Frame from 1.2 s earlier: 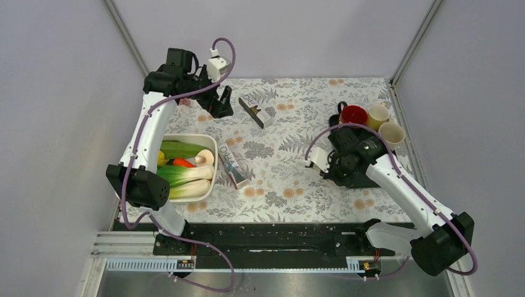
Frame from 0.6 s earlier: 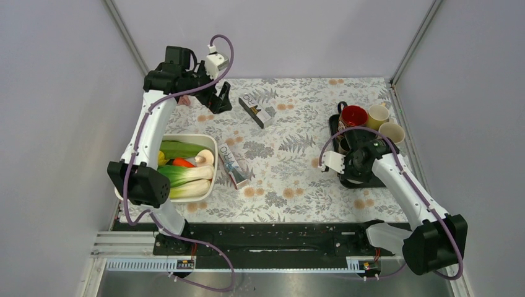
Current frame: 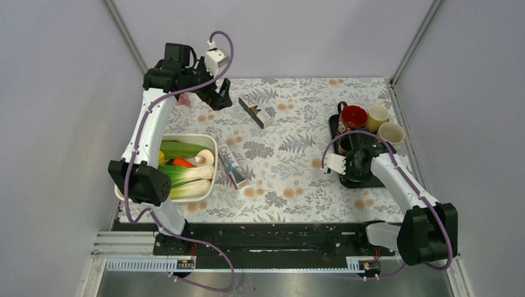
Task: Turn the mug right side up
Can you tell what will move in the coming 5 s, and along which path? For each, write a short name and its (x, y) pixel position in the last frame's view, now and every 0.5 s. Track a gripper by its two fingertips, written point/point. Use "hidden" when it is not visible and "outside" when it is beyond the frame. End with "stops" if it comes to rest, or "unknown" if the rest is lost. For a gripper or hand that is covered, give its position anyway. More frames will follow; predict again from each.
pink patterned mug: (182, 98) (182, 98) (172, 85) (172, 84) (167, 88) (199, 89) (228, 87) (251, 110) (249, 118) (302, 124) (391, 145)
robot's left gripper: (217, 88)/(232, 103) (212, 87)/(226, 103) (193, 92)/(192, 107) (188, 88)/(182, 101) (181, 93)/(180, 95) (199, 77)/(200, 80) (218, 69)/(220, 71) (254, 96)/(255, 98) (259, 98)/(260, 100) (242, 85)/(254, 98) (223, 115)/(240, 124)
robot's right gripper: (360, 178)/(360, 177) (358, 179)/(360, 162) (349, 172)/(353, 147) (343, 174)/(347, 149) (342, 174)/(345, 149) (321, 147)/(337, 125) (293, 142)/(305, 118) (270, 131)/(277, 102) (260, 132)/(261, 122) (288, 138)/(290, 136) (387, 137)/(390, 137)

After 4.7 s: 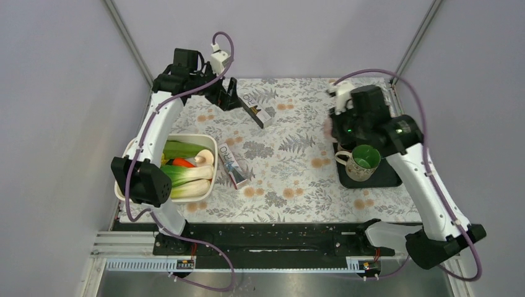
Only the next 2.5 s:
pink patterned mug: (337, 126) (406, 160) (394, 167) (390, 167) stops
robot's left gripper: (228, 93)/(243, 105) (223, 124)/(240, 131) (221, 120)/(239, 127) (220, 120)/(238, 127) (220, 120)/(238, 127) (202, 125)/(222, 130)
robot's right gripper: (333, 133)/(335, 132) (399, 150)/(402, 151) (384, 162)/(386, 163) (381, 159)/(383, 160) (380, 147)/(396, 156) (342, 140)/(366, 140)

